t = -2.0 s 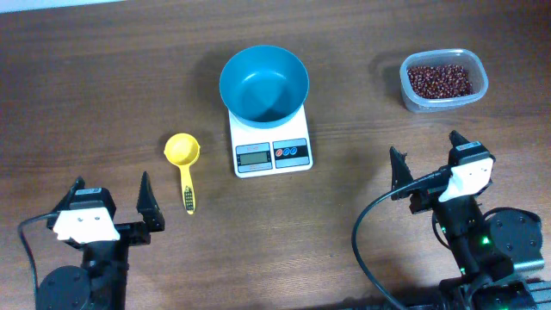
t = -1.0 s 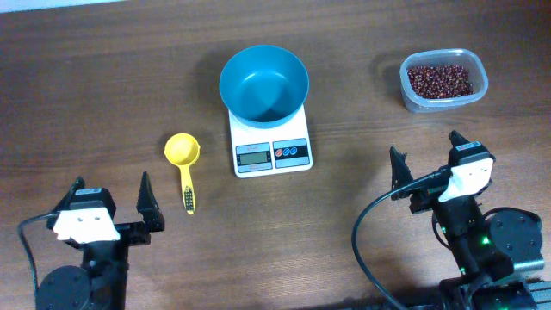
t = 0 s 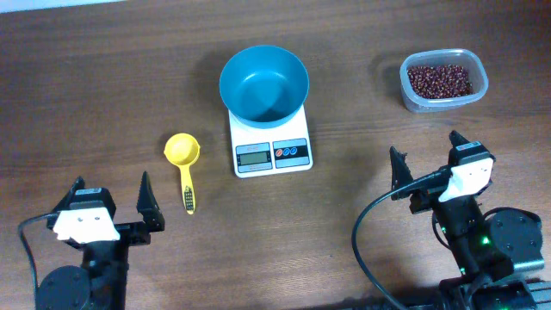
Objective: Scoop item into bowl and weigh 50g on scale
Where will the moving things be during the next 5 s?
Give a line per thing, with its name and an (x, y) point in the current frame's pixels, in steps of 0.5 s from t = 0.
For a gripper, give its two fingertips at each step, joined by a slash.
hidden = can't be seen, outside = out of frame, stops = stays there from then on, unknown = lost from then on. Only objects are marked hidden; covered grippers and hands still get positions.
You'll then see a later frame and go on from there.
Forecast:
yellow measuring scoop: (183, 162) (183, 162) (183, 162) (183, 162) (183, 162) (184, 162) (185, 162) (183, 159) (174, 173) (158, 130) (174, 129)
robot's left gripper: (83, 180)/(145, 174) (77, 175)/(141, 169) outside/(74, 113) (94, 165)/(151, 151) (119, 179)/(168, 164) (142, 150)/(176, 141) (172, 152)/(172, 152) (162, 152)/(162, 152) (161, 210)/(161, 210) (137, 149)/(137, 149) (159, 140)/(159, 140)
robot's right gripper: (394, 148)/(450, 134) (394, 148)/(450, 134) (394, 148)/(450, 134) (394, 148)/(450, 134) (394, 148)/(450, 134) (394, 148)/(450, 134) (394, 148)/(450, 134) (394, 148)/(450, 134) (394, 148)/(450, 134) (392, 148)/(447, 134) (377, 139)/(389, 139)

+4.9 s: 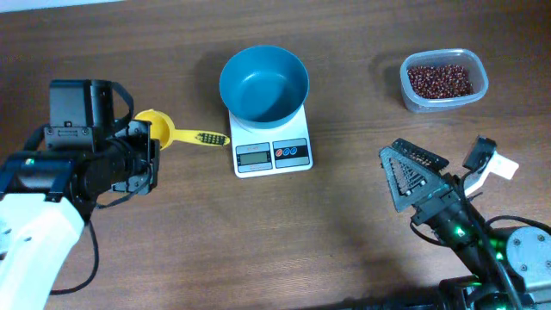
yellow measuring scoop: (170, 132) (187, 120) (220, 129) (227, 131) (234, 134) (254, 111) (277, 81) (401, 43) (468, 37) (478, 54) (468, 66)
robot's left gripper: (157, 149)/(157, 149) (182, 138)/(182, 138) (215, 146)/(215, 146) (221, 148)/(221, 148) (229, 152)/(229, 152) (229, 152)/(229, 152) (233, 96)/(242, 45) (205, 85)/(237, 53) (172, 94)/(205, 62) (157, 127)/(193, 91) (142, 147)/(181, 110)
robot's right gripper: (384, 148)/(395, 141) (253, 112)/(269, 119) (243, 127)/(261, 119) (248, 138)/(258, 133) (250, 138)/(254, 137) (253, 138)/(253, 138) (279, 104)/(279, 104) (420, 79)/(420, 79) (476, 53)/(477, 53) (471, 59)/(471, 59) (461, 71)/(462, 71)

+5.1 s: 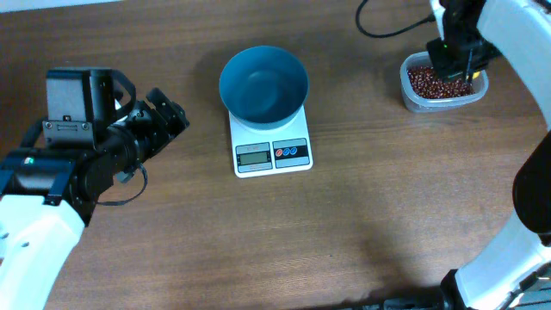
yellow measuring scoop: (465, 68) (461, 77) (445, 84) stops
robot's left gripper: (142, 147)/(181, 110) (136, 147)/(175, 110) (136, 147)/(175, 110) (136, 147)/(175, 110) (136, 147)/(175, 110) (136, 145)/(175, 108) (242, 154)/(242, 154) (277, 160)/(277, 160) (282, 148)/(282, 148) (287, 145)/(287, 145) (238, 147)/(238, 147)
robot's right gripper: (466, 70)/(466, 70) (462, 77)/(463, 77) (436, 92)/(436, 92) (439, 96)/(439, 96) (444, 102)/(444, 102) (440, 98)/(440, 98) (440, 96)/(440, 97) (440, 96)/(440, 97) (440, 97)/(440, 97) (440, 95)/(440, 95) (441, 91)/(442, 91)

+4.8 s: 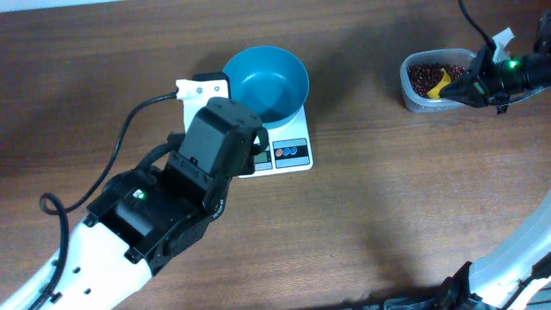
yellow measuring scoop: (441, 84) (442, 81) (442, 81) (442, 81) (442, 82) (442, 80) (443, 79) (442, 82) (453, 78) (458, 74) (447, 68)
robot's left gripper: (222, 124)/(222, 124) (273, 154)/(273, 154) (278, 148)/(278, 148) (281, 148)/(281, 148) (214, 114)/(214, 114) (144, 143)/(207, 145) (177, 152)/(227, 184) stops
robot's right gripper: (441, 93)/(441, 93) (442, 88)/(442, 88) (442, 87)/(442, 88) (442, 87)/(442, 88) (442, 88)/(442, 88) (442, 86)/(443, 86) (443, 84)/(443, 84) (442, 90)/(442, 90) (456, 95)/(456, 95) (463, 88)/(463, 88) (462, 79)/(462, 79)

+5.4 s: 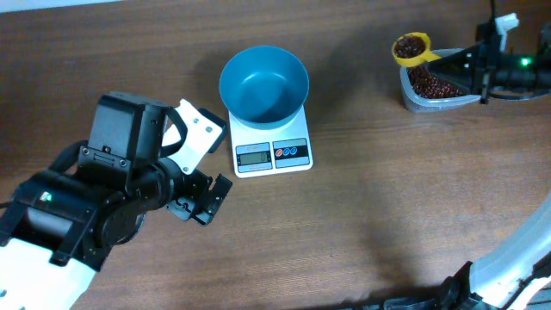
yellow measuring scoop: (418, 53) (363, 52) (307, 52) (286, 52) (287, 52) (288, 52) (294, 48) (298, 50) (295, 50) (293, 51) (291, 54)
robot's right gripper: (429, 67)/(429, 67) (349, 66)/(349, 66) (305, 73)/(305, 73) (307, 70)/(307, 70) (307, 69)/(307, 69) (309, 69)/(309, 69) (315, 65)/(315, 65) (317, 62)/(317, 62) (319, 67)/(319, 66) (313, 63)/(313, 63) (313, 69)/(313, 69)

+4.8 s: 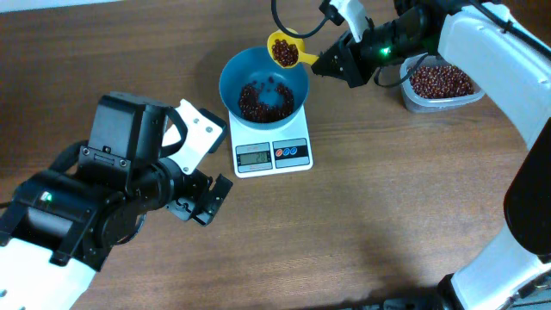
yellow measuring scoop: (293, 52) (288, 58) (288, 50) (276, 55) (285, 51) (286, 46) (285, 46) (286, 46) (312, 29) (417, 39) (463, 71)
robot's right gripper: (314, 68)/(314, 68) (309, 74)/(309, 74) (309, 66)/(309, 66) (298, 72)/(298, 71) (308, 66)/(308, 65) (310, 63)/(310, 63) (310, 65)/(310, 65) (310, 66)/(310, 66) (310, 61)/(310, 61) (484, 68)/(484, 67) (469, 79)/(470, 79)

